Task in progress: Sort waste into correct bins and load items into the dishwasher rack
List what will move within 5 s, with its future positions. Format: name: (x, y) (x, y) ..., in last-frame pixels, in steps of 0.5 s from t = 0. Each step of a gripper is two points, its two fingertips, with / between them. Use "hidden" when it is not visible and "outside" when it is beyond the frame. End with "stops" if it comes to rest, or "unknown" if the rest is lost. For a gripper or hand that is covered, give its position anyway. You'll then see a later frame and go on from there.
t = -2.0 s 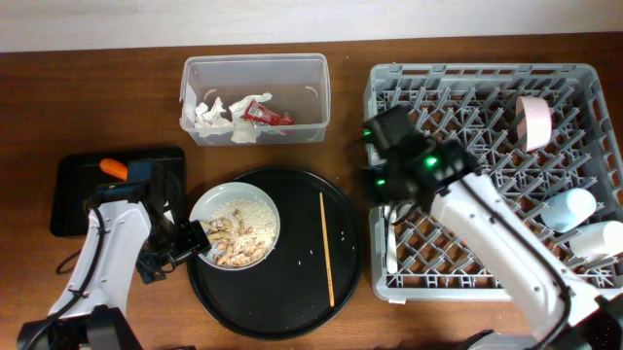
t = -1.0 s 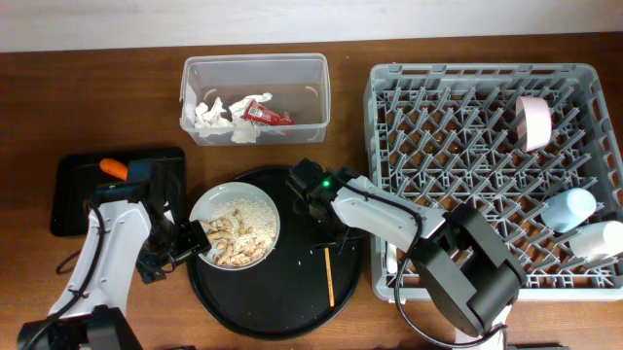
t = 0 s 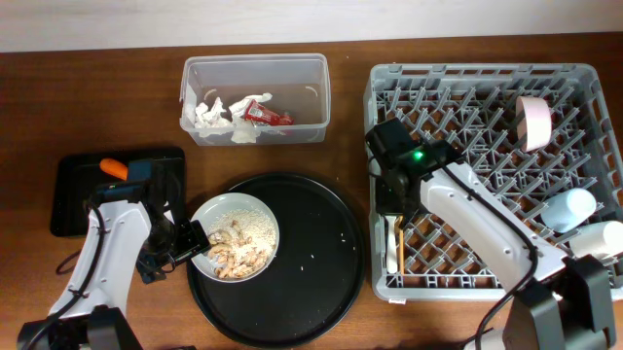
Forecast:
wooden chopstick: (401, 220) (386, 218) stops
pale grey plate: (234, 237) (234, 237) (234, 237) (234, 237) (244, 228) (250, 225) (250, 225) (252, 223) (239, 211) (215, 194) (191, 176)
rice and food scraps: (240, 245) (240, 245) (240, 245) (240, 245) hidden (255, 234) (255, 234) (257, 233) (243, 220) (219, 202) (195, 184)
robot's left gripper: (167, 277)/(205, 256) (173, 259)/(213, 242) (175, 241)/(209, 227) (235, 269)/(267, 275) (239, 284)/(258, 287) (275, 224)/(304, 226) (289, 207)/(316, 201) (293, 215)/(312, 207) (295, 217)/(296, 217) (267, 240)/(267, 240) (255, 189)/(255, 189)
robot's right gripper: (401, 205)/(404, 205) (448, 188)/(483, 197) (460, 193)/(495, 203) (460, 193)/(495, 203) (460, 193)/(495, 203) (461, 195)/(496, 205) (460, 196)/(495, 206) (460, 196)/(495, 206) (460, 197)/(495, 207) stops

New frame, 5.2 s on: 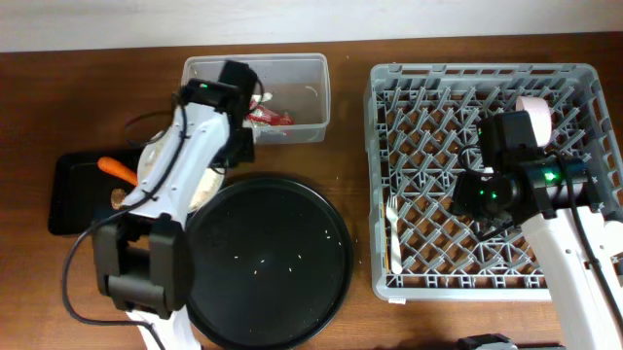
pale grey plate: (181, 169) (178, 160) (170, 150) (150, 138) (162, 155) (212, 209) (257, 247) (279, 223) (301, 198) (506, 89) (462, 105)
rice and food scraps: (185, 177) (176, 179) (168, 181) (164, 180) (164, 180) hidden hidden hidden (164, 180) stops
rectangular black bin: (117, 190) (123, 186) (128, 183) stops
brown food lump: (120, 199) (126, 196) (131, 193) (131, 193) (131, 193) hidden hidden hidden hidden hidden hidden
robot's left gripper: (227, 165)/(227, 165) (208, 137)/(208, 137) (174, 130)/(174, 130) (146, 121)/(146, 121) (189, 134)/(189, 134) (293, 263)/(294, 263) (147, 231)/(189, 212) (117, 246)/(156, 216) stops
robot's right gripper: (460, 202)/(495, 212) (460, 203)/(495, 212) (460, 203)/(495, 213) (461, 204)/(495, 214) (461, 208)/(496, 218) (461, 210)/(497, 220) (389, 191)/(424, 185) (283, 253)/(303, 245) (345, 192)/(346, 192) (542, 115)/(542, 115) (450, 123)/(471, 124)

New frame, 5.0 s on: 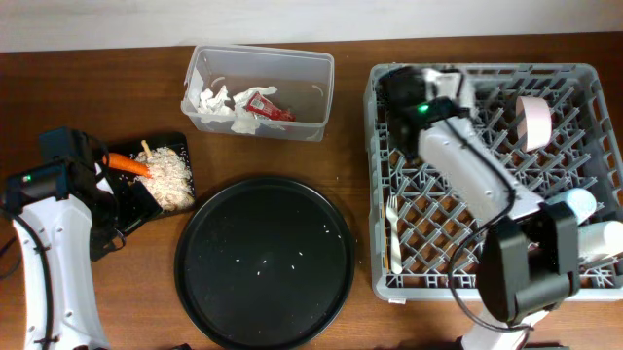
pale grey plate: (462, 105) (447, 105) stops
robot's left gripper: (117, 245)/(156, 215) (117, 245)/(156, 215) (169, 237)/(215, 224) (156, 255)/(208, 237) (148, 260)/(202, 241) (148, 260)/(202, 242) (148, 260)/(202, 242) (139, 253)/(193, 234) (167, 221)/(220, 223) stops
robot's right gripper: (450, 123)/(471, 124) (499, 140)/(555, 163) (469, 213)/(517, 232) (487, 230)/(545, 243) (499, 235)/(561, 250) (456, 210)/(515, 204) (430, 215)/(481, 208) stops

